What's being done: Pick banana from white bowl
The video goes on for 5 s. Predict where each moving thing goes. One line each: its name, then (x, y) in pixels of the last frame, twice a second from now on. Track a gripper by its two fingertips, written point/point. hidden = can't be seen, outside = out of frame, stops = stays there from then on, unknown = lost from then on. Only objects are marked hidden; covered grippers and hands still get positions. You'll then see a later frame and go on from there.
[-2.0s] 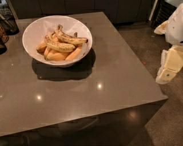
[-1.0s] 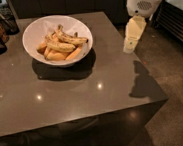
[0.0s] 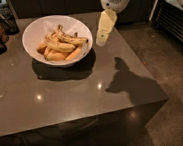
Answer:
robot gripper: (100, 45)/(104, 19) (87, 40)/(92, 15) (81, 39)/(87, 15) (79, 41)/(85, 17) (77, 43)/(84, 19) (76, 44)/(83, 21) (75, 46)/(81, 24) (75, 46)/(80, 27) (76, 45)/(79, 34) (75, 45)/(79, 35) (76, 46)/(79, 36)

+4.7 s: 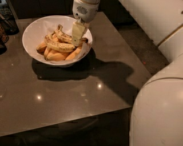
spotted banana: (70, 38) (70, 38) (70, 38) (70, 38) (70, 37) (76, 35) (77, 34) (77, 33) (78, 32) (80, 31) (79, 29)
robot gripper: (75, 46)/(79, 35) (76, 45)/(79, 36) (76, 45)/(79, 36) (76, 45)/(79, 37) (76, 43)/(79, 36) (81, 38)/(83, 31) (82, 35)/(83, 28) (81, 33)/(81, 26) (81, 32)/(81, 25) (81, 31)/(81, 24) (80, 29)/(80, 23)

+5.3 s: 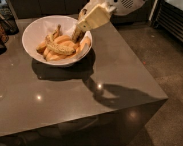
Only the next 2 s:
spotted banana: (79, 28) (81, 28) (81, 32) (80, 38) (79, 44)
robot gripper: (79, 29)/(79, 22) (79, 29)/(80, 22) (78, 33)/(79, 26) (77, 40)/(78, 33) (75, 47)/(77, 39)

